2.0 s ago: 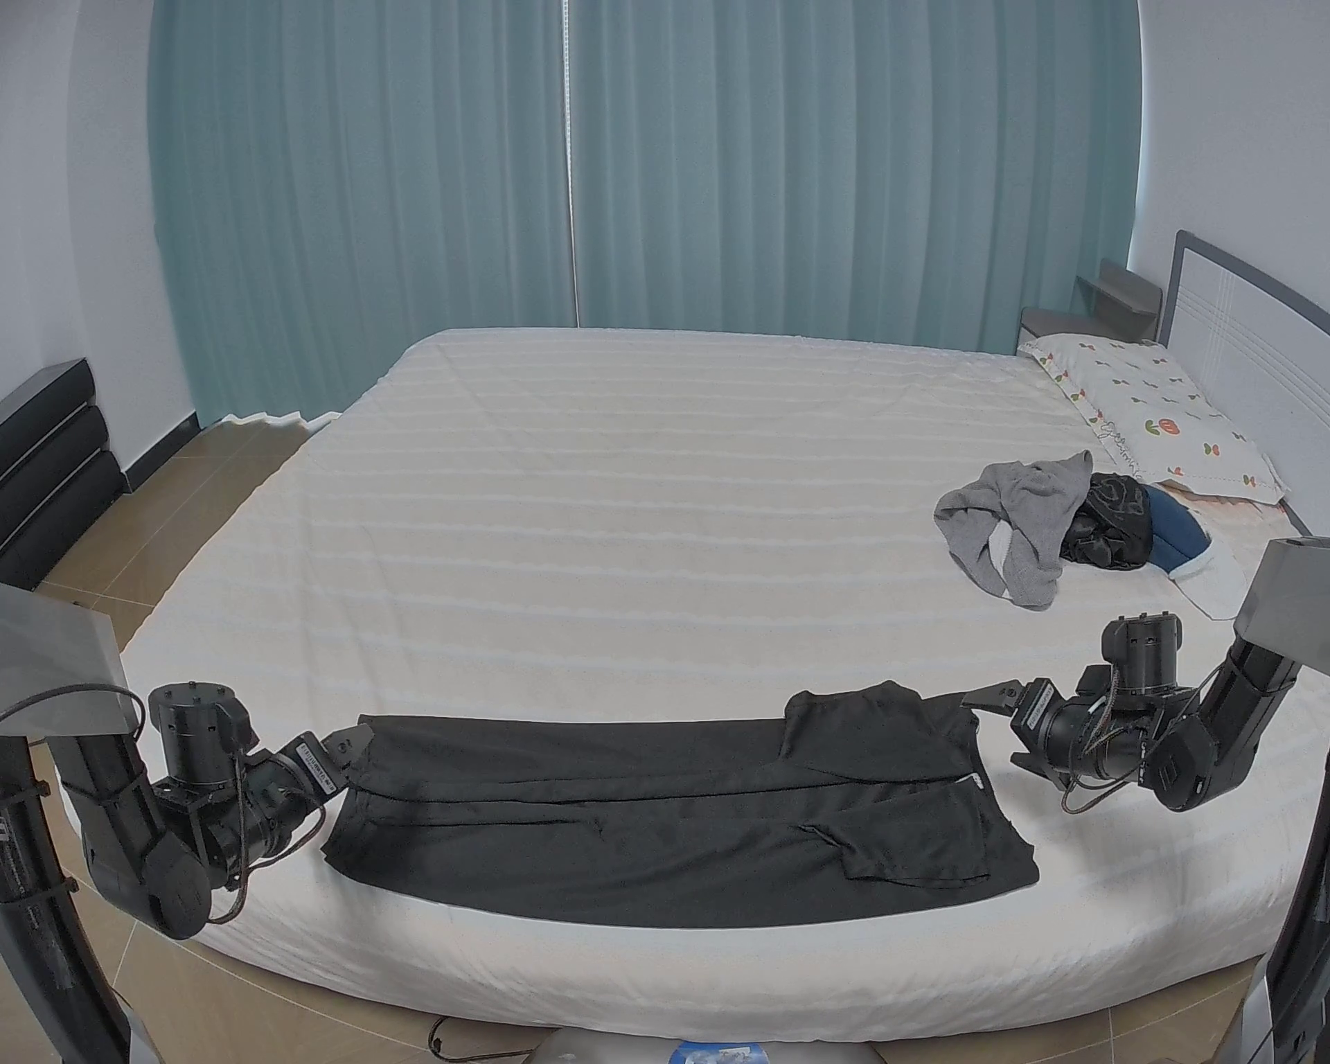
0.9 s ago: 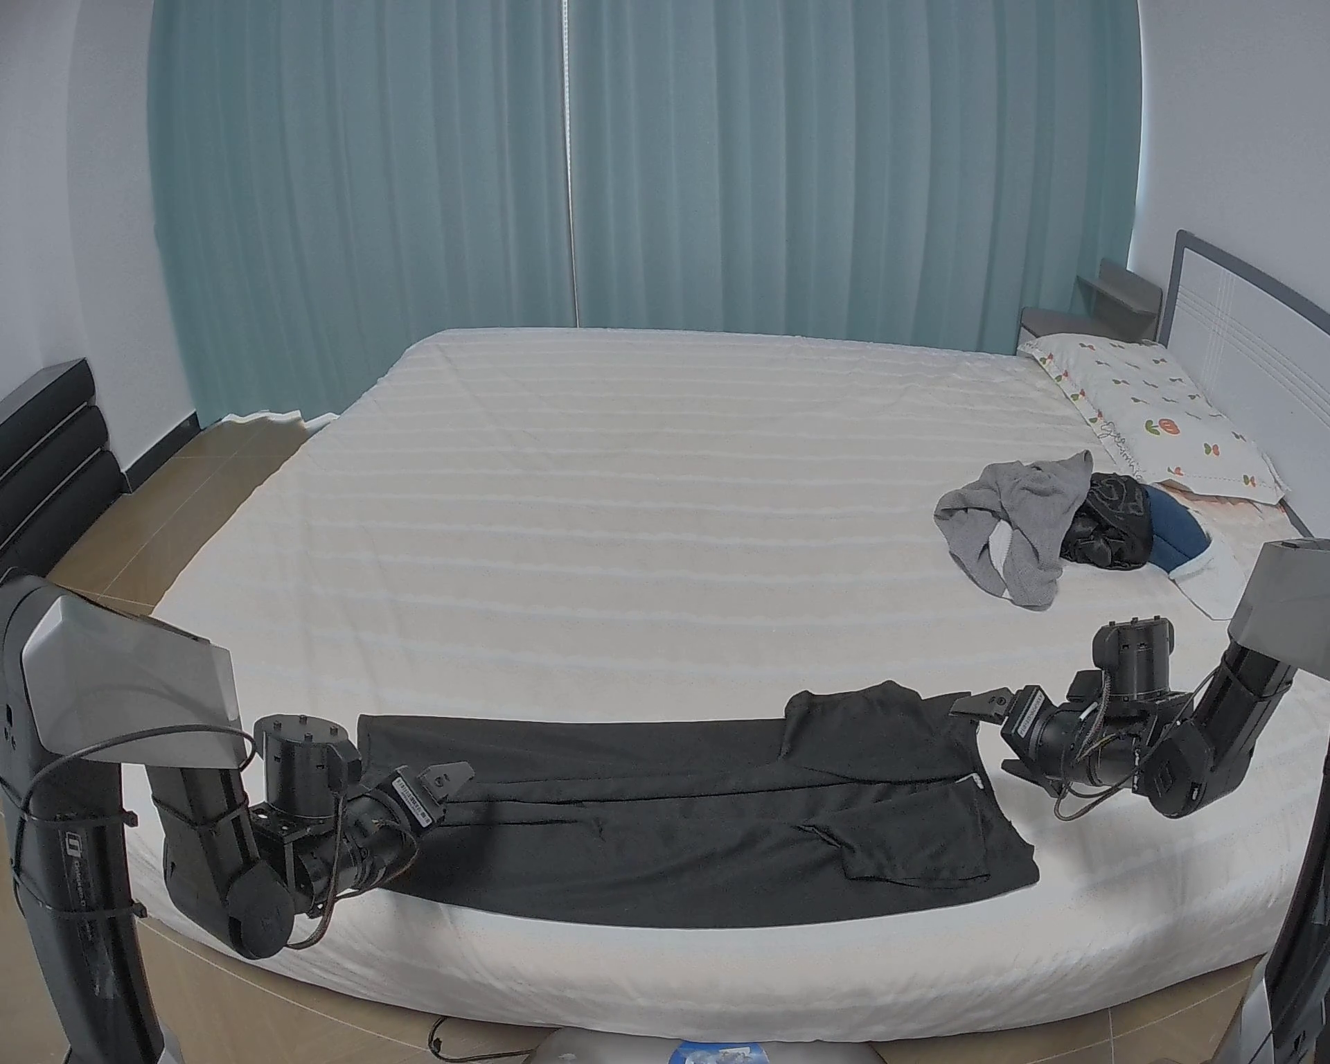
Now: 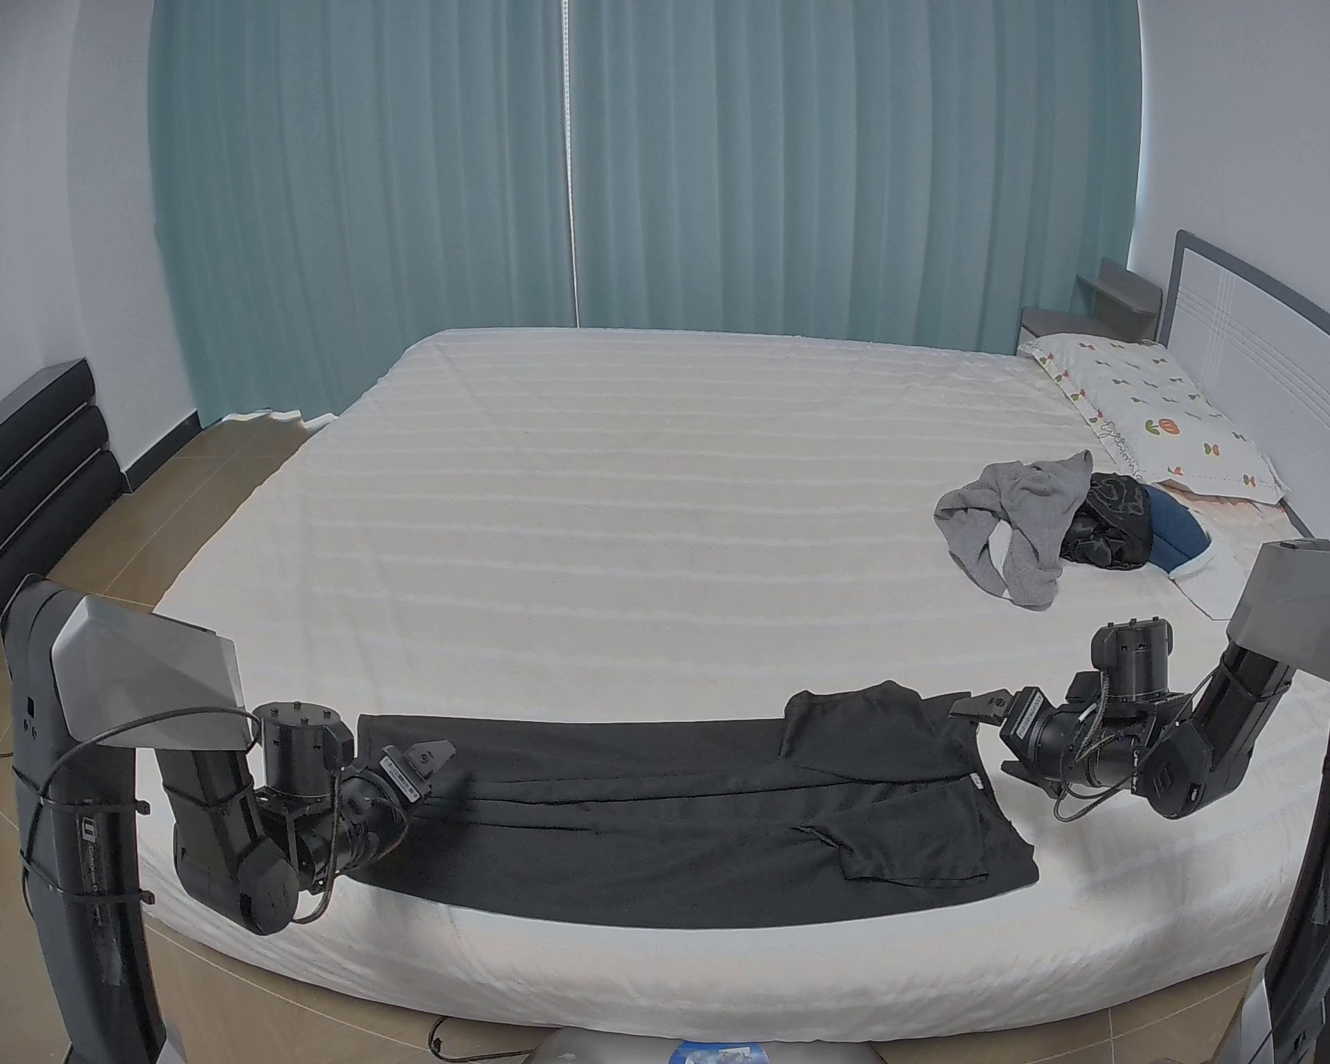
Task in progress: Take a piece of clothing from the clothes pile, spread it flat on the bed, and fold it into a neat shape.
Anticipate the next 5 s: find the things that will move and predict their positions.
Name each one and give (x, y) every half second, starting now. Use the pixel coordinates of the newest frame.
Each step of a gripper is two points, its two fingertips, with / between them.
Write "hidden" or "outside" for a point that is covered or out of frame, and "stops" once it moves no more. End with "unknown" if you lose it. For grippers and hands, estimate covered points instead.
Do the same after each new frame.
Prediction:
black shirt: (690, 810) (690, 810) (690, 810) (690, 810) (690, 810) (690, 810) (690, 808) (689, 798) (688, 788) stops
robot's left gripper: (381, 799)/(438, 743) (358, 776)/(409, 717) (320, 764)/(365, 701) (323, 766)/(358, 699) (323, 768)/(359, 700) (323, 767)/(359, 700) (323, 766)/(359, 699) (325, 770)/(362, 703) (324, 760)/(370, 701) (351, 746)/(415, 704) (345, 761)/(418, 733)
robot's right gripper: (957, 702)/(1005, 756) (955, 704)/(1003, 758) (956, 703)/(1006, 757) (928, 745)/(983, 780) (927, 751)/(969, 776) (958, 767)/(961, 769) (954, 755)/(976, 767) (955, 719)/(1005, 760) stops

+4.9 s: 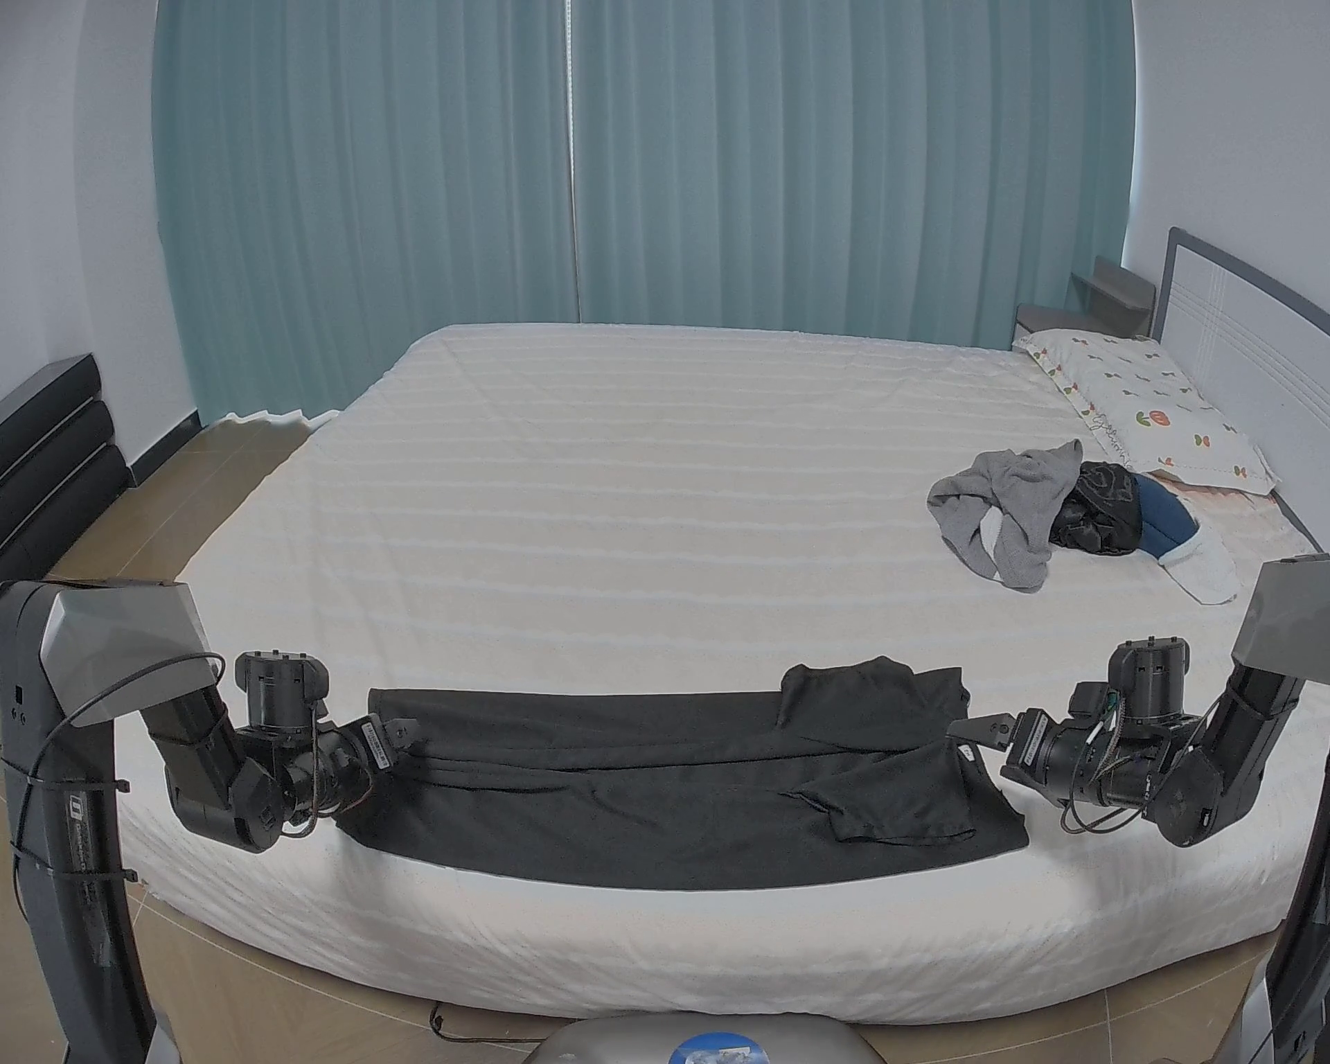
black shirt: (688, 779) (688, 779) (687, 779) (685, 772) (678, 753) (659, 756) (634, 759) (585, 759) (572, 770) stops
robot's left gripper: (342, 758)/(414, 729) (356, 765)/(416, 743) (378, 742)/(384, 740) (370, 730)/(376, 727) (377, 699)/(382, 696) (418, 695)/(424, 692) (474, 666)/(481, 663) (561, 654)/(568, 651) (626, 663)/(634, 660) (623, 689)/(711, 656) (587, 723)/(683, 673)

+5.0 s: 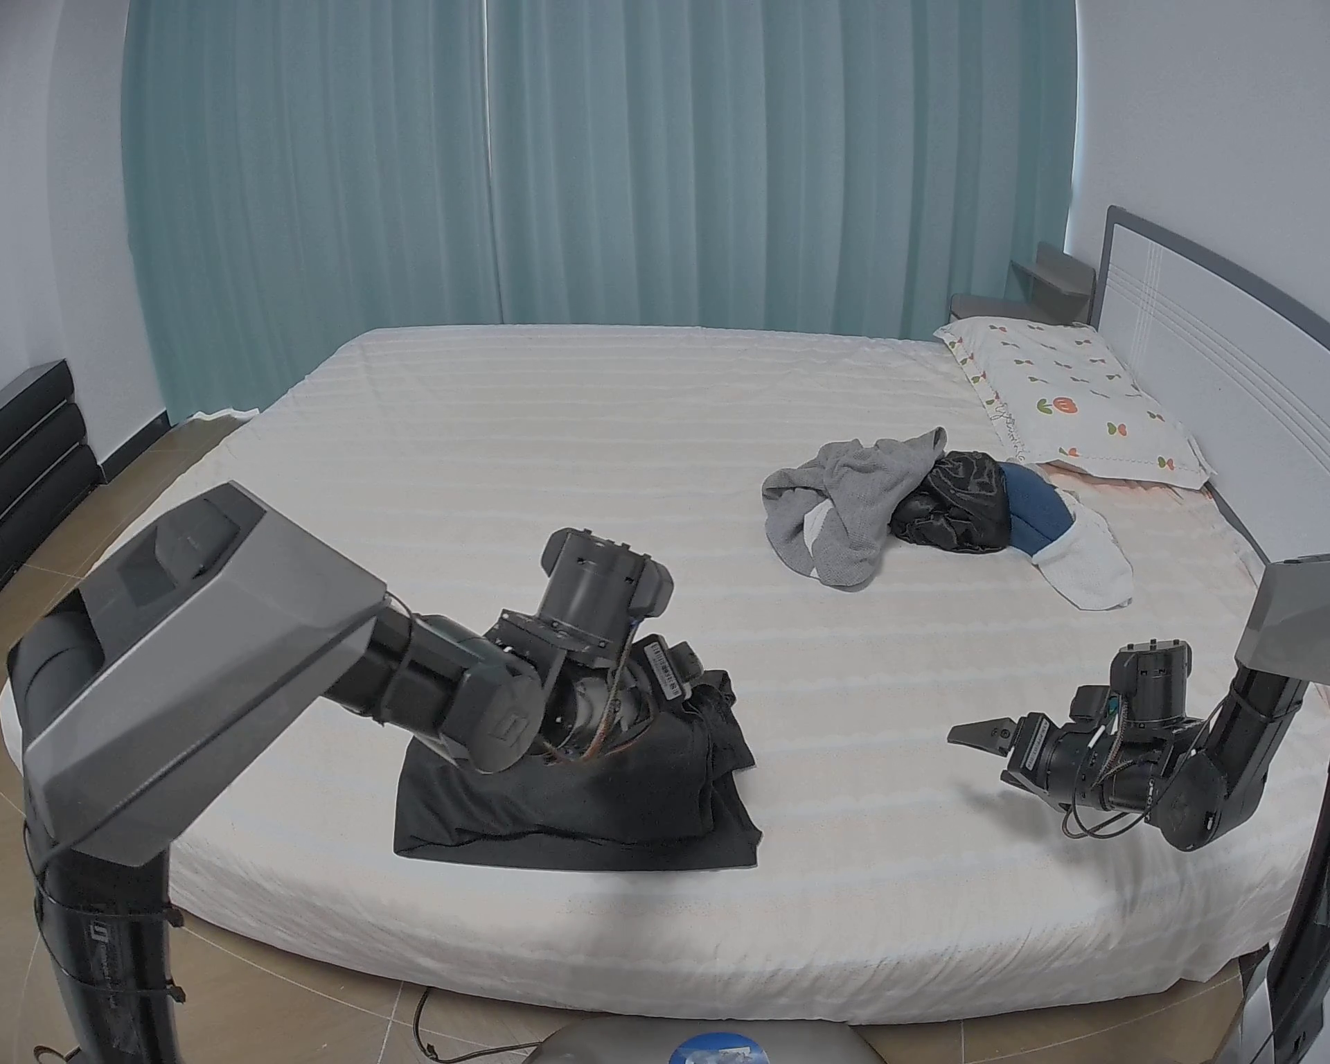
black shirt: (576, 769) (576, 763) (580, 742) (578, 740) (634, 740) (709, 740) (762, 744) stops
robot's left gripper: (587, 723)/(683, 673) (511, 777)/(582, 705) (472, 804)/(531, 728) (449, 796)/(497, 716) (427, 782)/(469, 699) stops
robot's right gripper: (954, 726)/(1004, 766) (951, 729)/(1002, 769) (936, 738)/(991, 776) (911, 744)/(973, 778) (881, 746)/(945, 775) (861, 728)/(924, 756) (840, 731)/(905, 749) (860, 745)/(925, 764) (893, 764)/(900, 766) (927, 776)/(931, 776) (933, 788)/(955, 789)

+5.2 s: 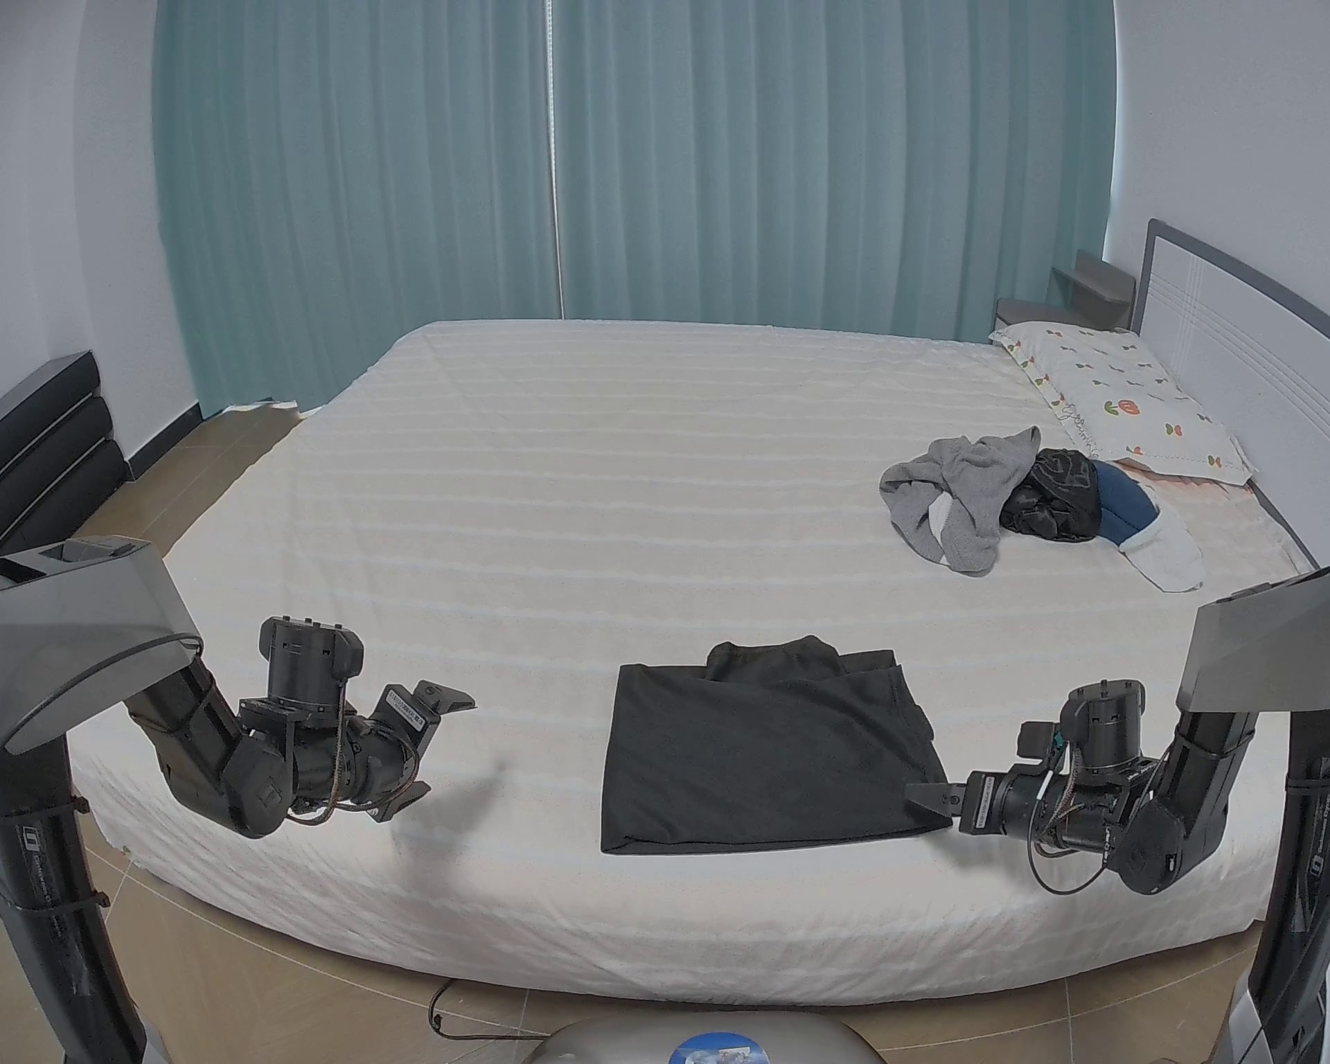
black shirt: (771, 750) (771, 750) (771, 750) (774, 768) (775, 778) (776, 778) (777, 777) (777, 777) (781, 777) (725, 781) (713, 792)
robot's left gripper: (427, 785)/(470, 705) (429, 782)/(472, 701) (428, 783)/(471, 703) (428, 784)/(471, 704) (429, 785)/(472, 705) (428, 786)/(472, 706) (428, 786)/(472, 706) (428, 785)/(472, 706) (429, 786)/(473, 706) (447, 786)/(494, 707) (493, 738)/(552, 672)
robot's right gripper: (909, 772)/(973, 777) (888, 677)/(942, 713) (865, 665)/(918, 703) (861, 662)/(913, 699) (867, 676)/(906, 703) (899, 687)/(902, 688) (928, 674)/(930, 676) (913, 666)/(947, 694) (908, 662)/(959, 704) (896, 675)/(950, 716) (868, 684)/(924, 723)

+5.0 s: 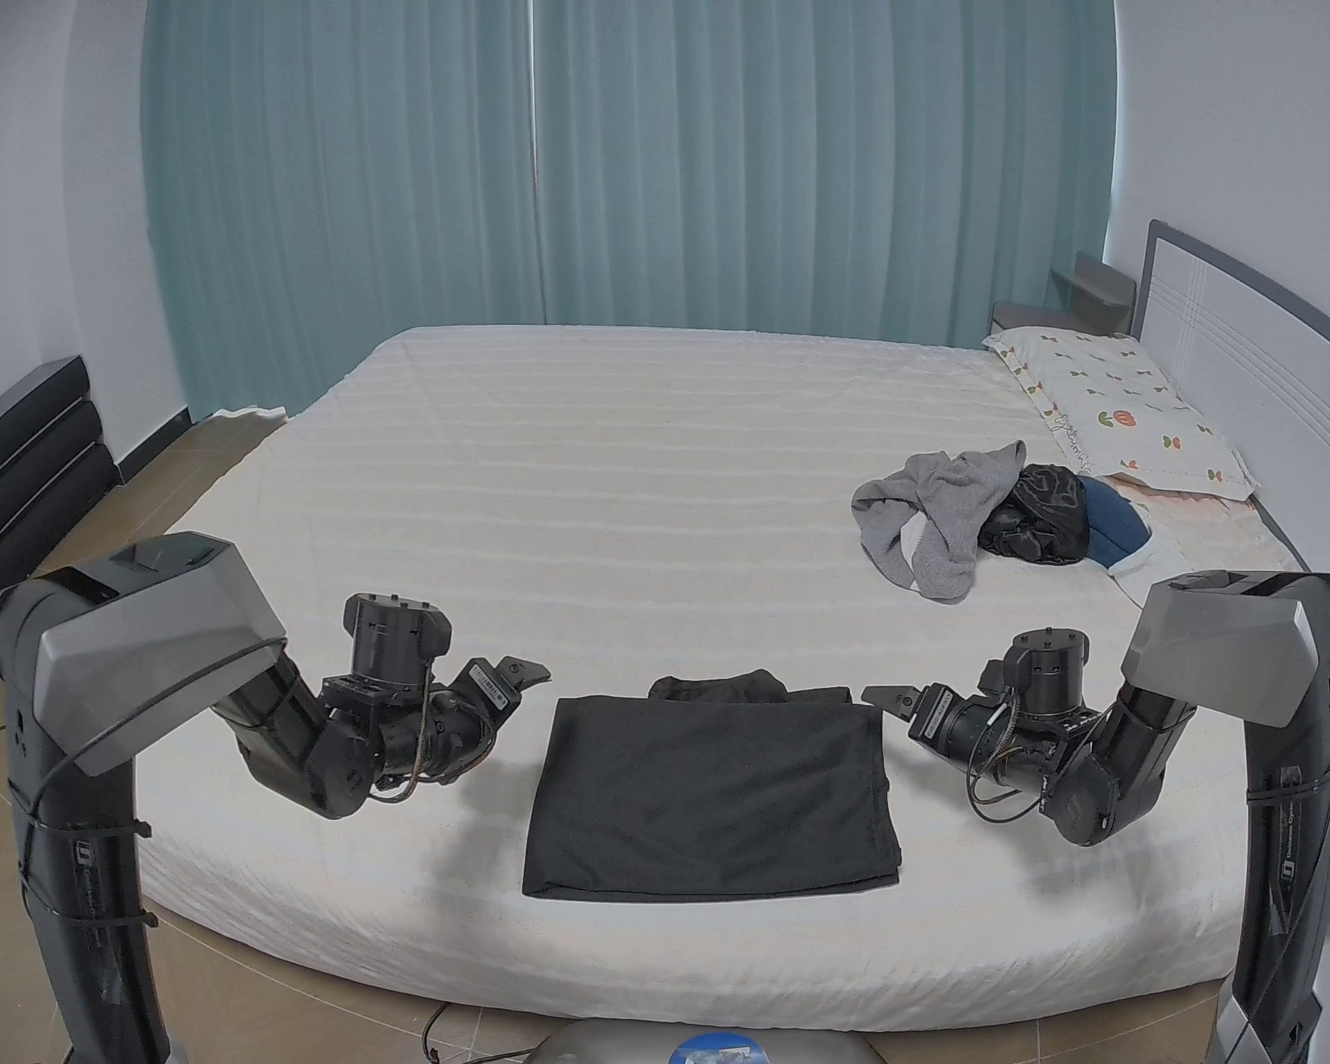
black shirt: (713, 792) (713, 792) (712, 791) (711, 789) (712, 788) (713, 788) (712, 781) (711, 752) stops
robot's left gripper: (493, 738)/(552, 672) (534, 727)/(600, 674) (561, 701)/(565, 697) (555, 699)/(559, 696) (548, 702)/(552, 699) (528, 719)/(573, 681) (506, 734)/(564, 671) stops
robot's right gripper: (868, 684)/(924, 723) (855, 683)/(912, 721) (841, 670)/(899, 707) (849, 692)/(868, 703) (861, 678)/(864, 680) (843, 669)/(883, 695) (861, 715)/(920, 749) (863, 755)/(924, 780) (834, 748)/(894, 771) (880, 781)/(884, 782) (861, 770)/(906, 784)

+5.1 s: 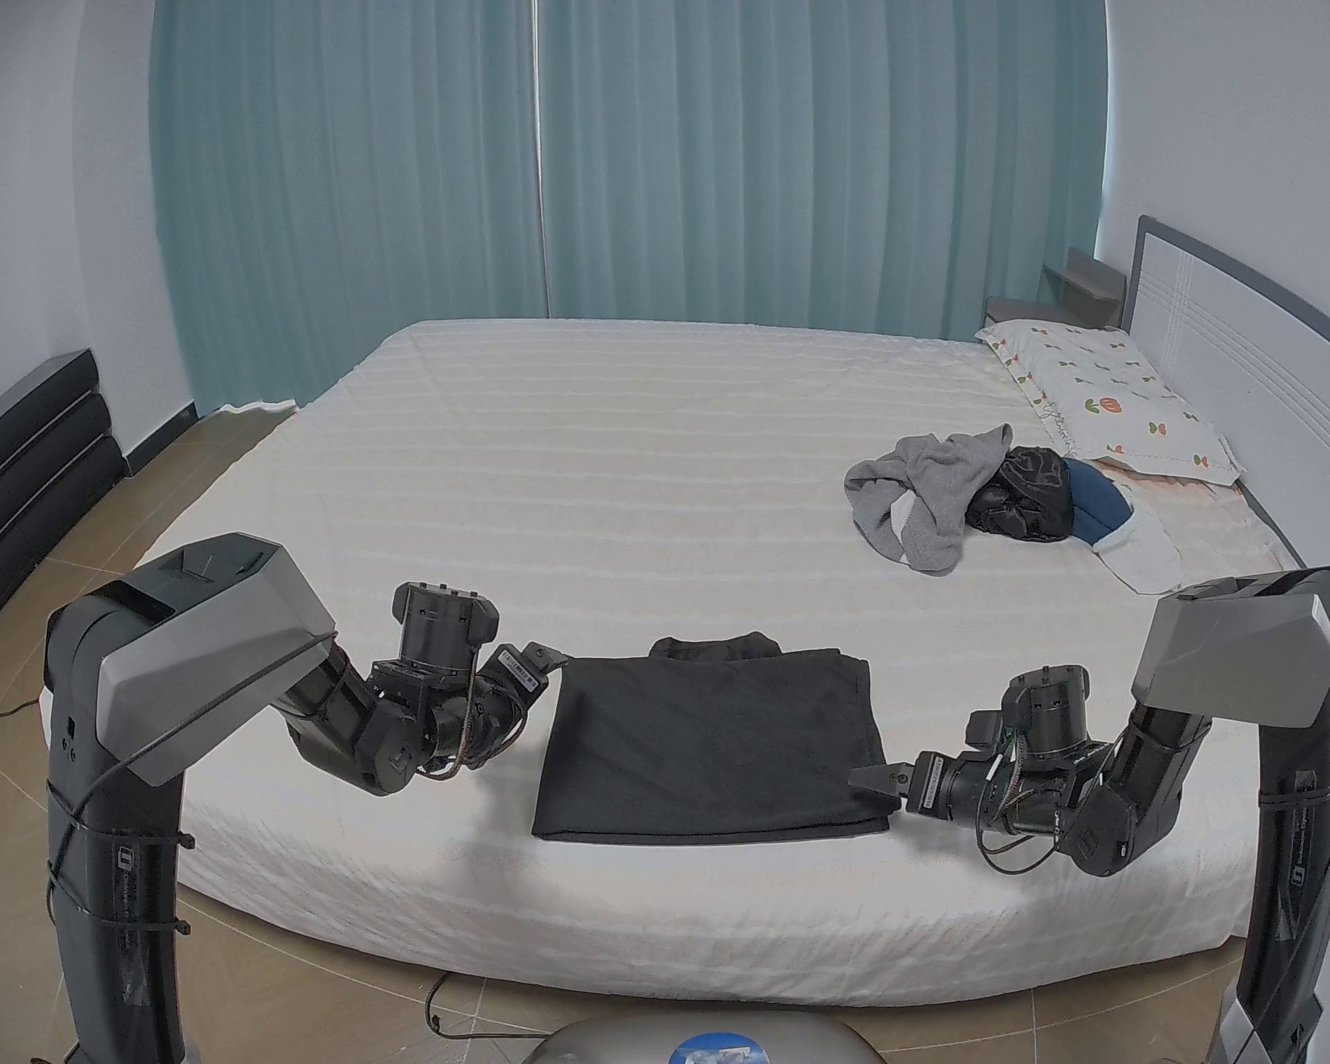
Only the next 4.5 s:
robot's left gripper: (504, 730)/(560, 662) (506, 725)/(562, 658) (522, 741)/(593, 697) (538, 744)/(608, 706) (566, 731)/(571, 728) (565, 730)/(570, 726) (564, 720)/(569, 716) stops
robot's right gripper: (855, 759)/(915, 778) (869, 735)/(930, 759) (867, 736)/(928, 760) stops

